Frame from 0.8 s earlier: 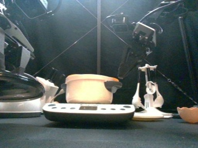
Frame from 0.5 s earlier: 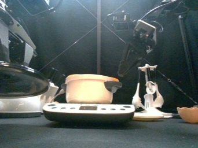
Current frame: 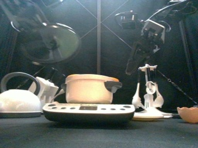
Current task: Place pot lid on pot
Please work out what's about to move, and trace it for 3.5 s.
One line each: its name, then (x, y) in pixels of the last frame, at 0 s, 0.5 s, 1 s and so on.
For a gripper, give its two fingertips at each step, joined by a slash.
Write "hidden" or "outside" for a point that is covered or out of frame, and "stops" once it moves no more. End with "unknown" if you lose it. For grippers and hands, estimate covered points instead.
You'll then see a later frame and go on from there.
dark transparent pot lid: (50, 44) (77, 63) (82, 67) (88, 71) (88, 73) stops
robot's left gripper: (73, 49)/(68, 37) (88, 61)/(86, 55) (94, 67)/(95, 61) (96, 68)/(97, 60) (97, 67)/(97, 58) (98, 70)/(99, 62) stops
robot's right gripper: (131, 69)/(131, 72) (137, 75)/(137, 78) (138, 76)/(138, 79) stops

